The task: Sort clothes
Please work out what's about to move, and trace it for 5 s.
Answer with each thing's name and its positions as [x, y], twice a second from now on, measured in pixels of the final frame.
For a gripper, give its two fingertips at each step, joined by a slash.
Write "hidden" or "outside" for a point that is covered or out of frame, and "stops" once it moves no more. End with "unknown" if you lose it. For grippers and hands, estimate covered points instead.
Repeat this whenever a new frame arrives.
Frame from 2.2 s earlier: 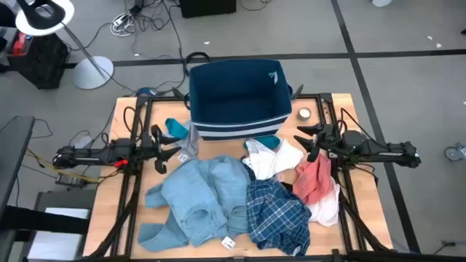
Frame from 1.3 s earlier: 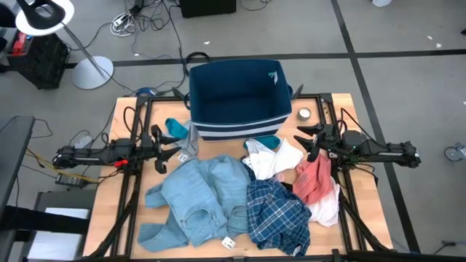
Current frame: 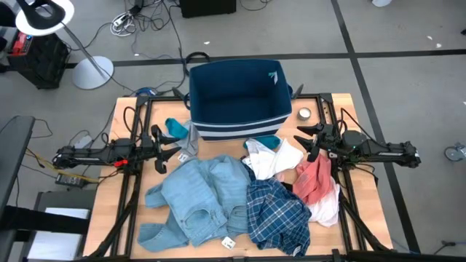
robot's left gripper: [180, 140]/[181, 148] [180, 140]/[181, 148] [180, 140]/[181, 148] [180, 140]/[181, 148] [180, 140]/[181, 148] [180, 138]/[181, 146] [170, 131]/[174, 137] [173, 129]/[178, 135] [179, 130]/[183, 136] [179, 130]/[183, 136] [181, 134]/[184, 139]

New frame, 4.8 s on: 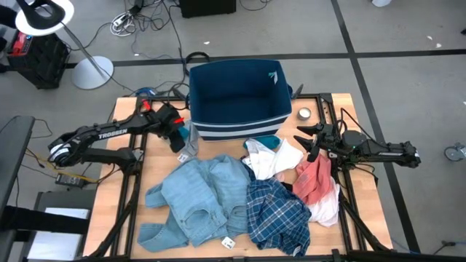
teal sock: [178, 130] [178, 130] [175, 127] [170, 112] [170, 89] [195, 78] [211, 80] [212, 81] hidden hidden hidden
robot's left gripper: [181, 133]/[184, 139] [180, 132]/[183, 137] [180, 133]/[180, 133] [168, 111]/[168, 111] [165, 80]/[165, 80] [191, 68]/[191, 68] [209, 70]/[209, 71] [209, 70]/[210, 72] [207, 70]/[210, 74] [197, 94]/[199, 99] [175, 99]/[178, 104]

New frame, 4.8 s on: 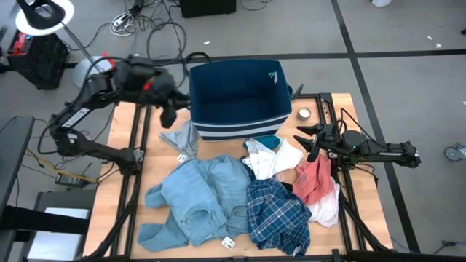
grey underwear: [183, 139] [183, 139] [183, 139] [183, 139] [183, 139] [184, 139] [184, 139] [184, 140] [183, 139] [178, 135] [179, 122]
robot's left gripper: [188, 98]/[189, 104] [165, 104]/[168, 109] [169, 125]/[171, 129] [169, 126]/[173, 129] [168, 129]/[173, 131] [174, 131]/[178, 134] [177, 133]/[181, 136] [178, 137]/[181, 139] [174, 134]/[174, 134] [168, 124]/[168, 124] [160, 103]/[160, 103]

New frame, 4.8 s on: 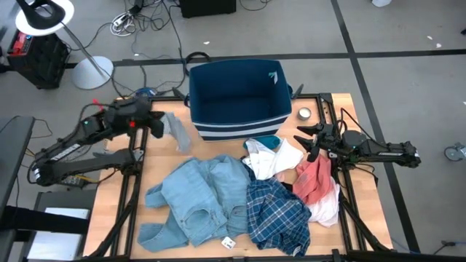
grey underwear: [174, 130] [186, 110] [198, 90] [224, 82] [220, 83] [228, 112] [230, 119] stops
robot's left gripper: [164, 112]/[164, 112] [160, 85]/[160, 85] [186, 62]/[186, 62] [211, 54]/[211, 54] [212, 56]/[213, 56] [208, 62]/[211, 66] [205, 97]/[206, 102] [198, 115]/[198, 121] [178, 133]/[179, 137] [172, 142]/[173, 146] [173, 145]/[174, 149]

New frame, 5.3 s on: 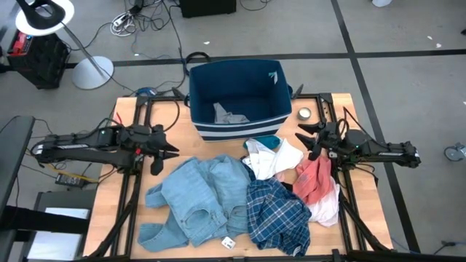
coral pink garment: [313, 179] [313, 179] [313, 179] [313, 179] [313, 179] [313, 180] [313, 180] [312, 180] [307, 169] [294, 138] [278, 101]
robot's left gripper: [179, 151]/[179, 155] [187, 154]/[187, 158] stops
robot's right gripper: [295, 133]/[298, 125] [296, 132]/[299, 124] [294, 137]/[297, 128] [307, 139]/[314, 133] [314, 154]/[323, 146] [310, 165]/[315, 155] [310, 172]/[315, 163] [309, 170]/[310, 168] [307, 149]/[308, 149] [309, 119]/[309, 119] [288, 81]/[288, 81]

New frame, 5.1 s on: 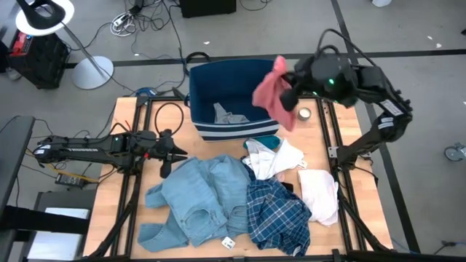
coral pink garment: [275, 94] [240, 73] [239, 94] [238, 107] stops
white underwear: [272, 158] [272, 158] [272, 158] [272, 158] [272, 158] [272, 158] [272, 158] [272, 158] [271, 159] [269, 159] [261, 153]
robot's right gripper: [281, 74]/[281, 74] [250, 56]/[250, 56] [246, 73]/[248, 71] [256, 84]/[262, 78] [274, 101]/[282, 93] [270, 124]/[279, 115] [265, 147]/[273, 138] [257, 157]/[267, 149] [260, 156]/[268, 151] [264, 159]/[264, 159] [260, 142]/[260, 142]

